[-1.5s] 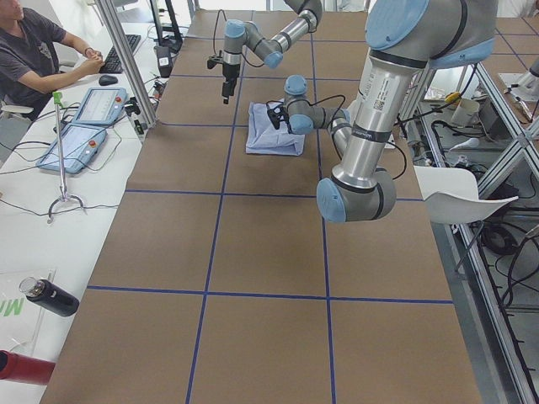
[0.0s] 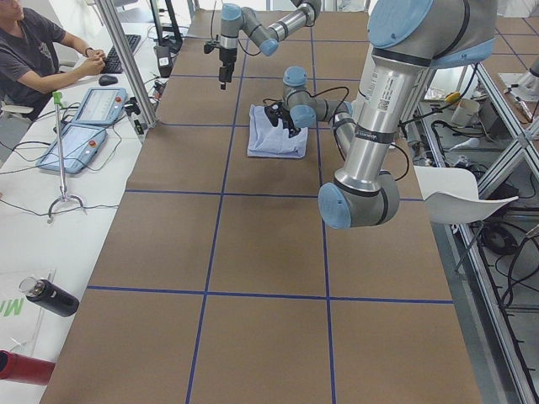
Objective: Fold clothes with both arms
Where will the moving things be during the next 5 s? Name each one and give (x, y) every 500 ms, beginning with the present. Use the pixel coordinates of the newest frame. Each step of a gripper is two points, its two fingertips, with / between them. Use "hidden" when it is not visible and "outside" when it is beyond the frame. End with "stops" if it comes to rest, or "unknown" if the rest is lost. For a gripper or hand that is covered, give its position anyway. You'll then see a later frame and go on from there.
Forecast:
robot's left gripper: (291, 137)/(288, 131) (264, 139)/(259, 122) (226, 158)/(228, 140) (197, 199)/(206, 179) (192, 253)/(208, 228) (198, 270)/(216, 244) (206, 287)/(223, 260) (213, 294)/(226, 265) (215, 299)/(227, 270) stops
robot's right gripper: (223, 92)/(229, 85) (232, 66)/(235, 57) (235, 38)/(235, 31) (244, 22)/(242, 15) (257, 12)/(255, 6) (263, 12)/(262, 5) (264, 11)/(263, 5) (266, 10)/(265, 4) (271, 10)/(271, 4) stops

